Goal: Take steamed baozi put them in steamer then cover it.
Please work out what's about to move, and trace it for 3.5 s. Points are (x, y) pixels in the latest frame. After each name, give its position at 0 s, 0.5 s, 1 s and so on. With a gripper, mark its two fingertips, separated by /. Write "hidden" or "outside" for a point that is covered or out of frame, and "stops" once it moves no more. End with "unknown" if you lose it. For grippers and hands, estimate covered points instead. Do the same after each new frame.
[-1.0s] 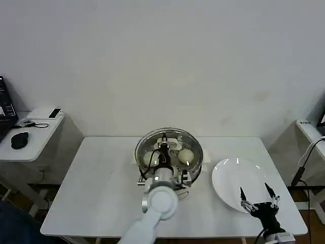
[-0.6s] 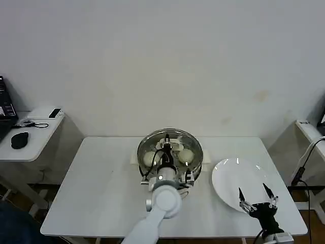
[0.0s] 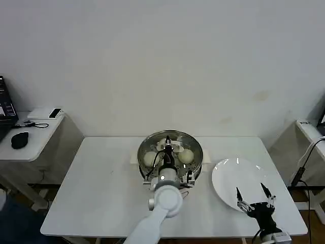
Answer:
robot's left gripper: (172, 139)/(172, 139) (171, 133)/(171, 146) (172, 134)/(173, 147) (171, 137)/(173, 151) (154, 145)/(164, 159) (101, 165)/(121, 170) (75, 191)/(97, 190) (79, 202)/(101, 201)
robot's right gripper: (239, 185)/(260, 182) (237, 185)/(257, 182) (234, 186)/(254, 182) (233, 187)/(253, 183) (233, 189)/(253, 185) (229, 191)/(248, 186) (228, 197)/(247, 192) (227, 204)/(245, 199)

